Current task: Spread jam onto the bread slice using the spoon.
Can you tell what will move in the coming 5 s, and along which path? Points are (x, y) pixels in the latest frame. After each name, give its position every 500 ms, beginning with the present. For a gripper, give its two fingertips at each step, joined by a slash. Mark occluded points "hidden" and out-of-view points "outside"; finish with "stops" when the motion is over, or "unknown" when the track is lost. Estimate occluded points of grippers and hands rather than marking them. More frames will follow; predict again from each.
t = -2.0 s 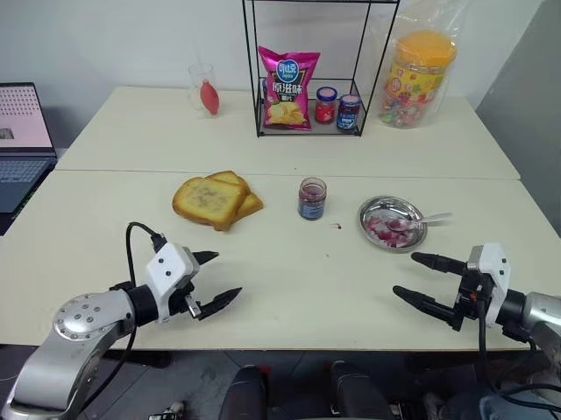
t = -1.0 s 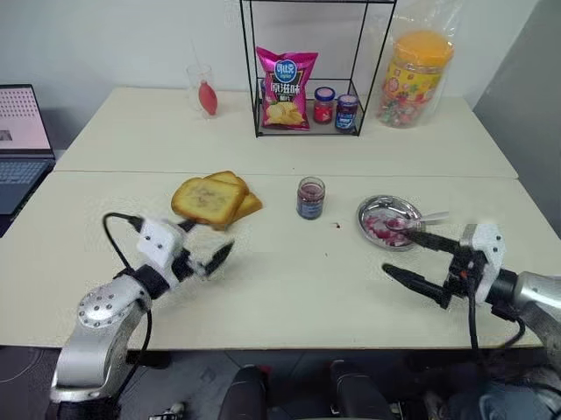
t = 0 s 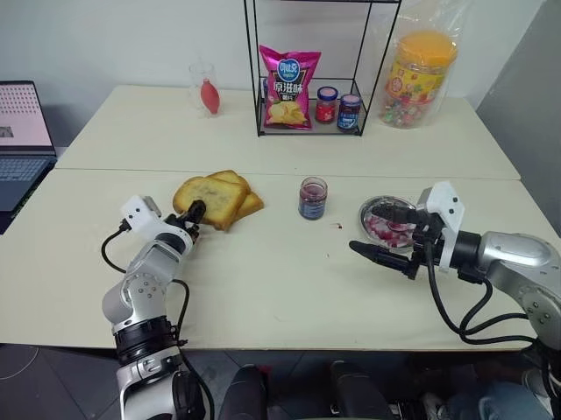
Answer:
toasted bread slice: (209, 202) (211, 201) (248, 231) (295, 269) (302, 276) (299, 275) stops
left gripper: (201, 201)/(196, 223) (194, 206)/(195, 216) (231, 228)/(230, 236) (277, 257)/(274, 262) (284, 261)/(284, 267) (265, 245)/(279, 257) (265, 222)/(284, 254) (310, 221)/(318, 270) (326, 233)/(330, 283) (325, 236)/(329, 287) (319, 235)/(325, 284)
right gripper: (371, 210)/(349, 244) (371, 207)/(350, 242) (377, 215)/(356, 253) (383, 226)/(364, 265) (382, 247)/(368, 289) (386, 247)/(371, 290) (433, 222)/(404, 248) (482, 208)/(447, 204) (455, 217)/(439, 202) (434, 215)/(430, 201) (432, 205)/(430, 194)

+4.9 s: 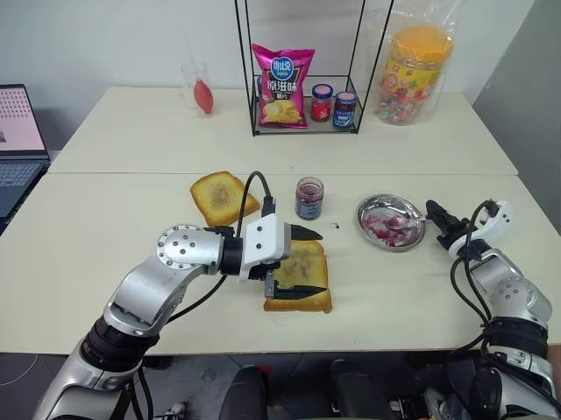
metal spoon: (415, 220) (415, 185) (359, 155) (323, 168) (311, 180) (311, 184) (312, 176) (314, 175) (316, 172) (318, 167) (327, 158)
left gripper: (323, 238)/(328, 289) (303, 220)/(316, 265) (272, 202)/(295, 237) (251, 201)/(279, 230) (246, 203)/(274, 231) (245, 202)/(274, 230) (251, 200)/(279, 229) (249, 200)/(277, 228) (248, 196)/(276, 224) (247, 192)/(276, 220) (246, 191)/(274, 220)
right gripper: (431, 213)/(429, 202) (436, 170)/(434, 159) (372, 131)/(369, 122) (323, 149)/(320, 141) (306, 165)/(302, 160) (307, 171)/(303, 165) (317, 157)/(314, 150) (323, 156)/(320, 148) (329, 154)/(325, 145) (335, 149)/(330, 140) (347, 139)/(343, 130)

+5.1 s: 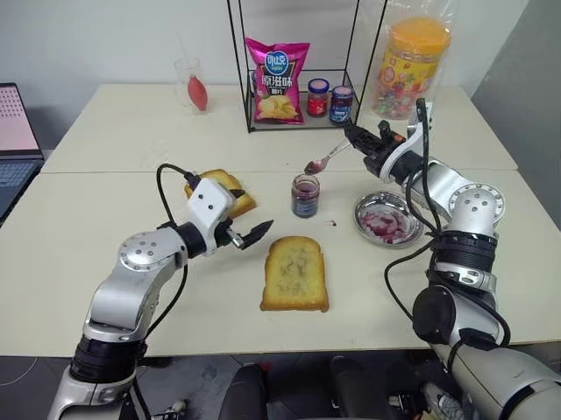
metal spoon: (329, 157) (298, 209) (288, 251) (300, 237) (296, 240) (301, 240) (303, 242) (301, 249) (296, 255) (304, 256) (343, 239)
left gripper: (246, 191)/(273, 220) (235, 254)/(254, 292) (239, 269)/(255, 311) (247, 263)/(262, 306) (247, 260)/(262, 302) (247, 260)/(262, 302) (246, 262)/(261, 304) (247, 263)/(262, 305) (248, 263)/(263, 305) (250, 263)/(264, 306) (278, 246)/(293, 290)
right gripper: (349, 137)/(345, 128) (308, 178)/(303, 171) (286, 227)/(280, 220) (294, 216)/(289, 210) (300, 216)/(294, 209) (311, 217)/(307, 209) (314, 219)/(310, 211) (310, 228)/(305, 220) (305, 233)/(300, 225) (313, 234)/(308, 226) (356, 219)/(351, 210)

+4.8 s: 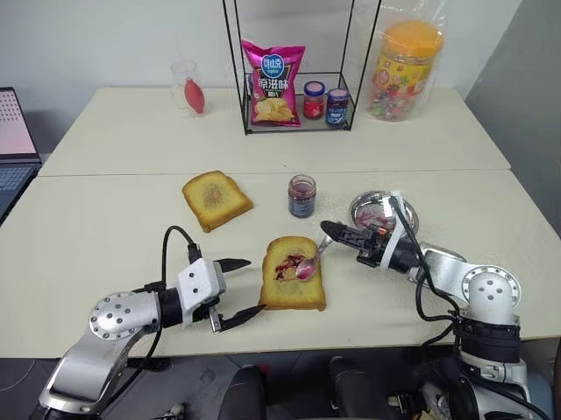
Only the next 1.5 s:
metal spoon: (317, 255) (382, 216) (413, 207) (416, 214)
left gripper: (252, 262)/(266, 304) (317, 222)/(332, 268) (351, 214)/(363, 259) (360, 214)/(374, 259)
right gripper: (326, 231)/(321, 223) (400, 200)/(396, 189) (433, 197)/(430, 185) (432, 206)/(428, 191)

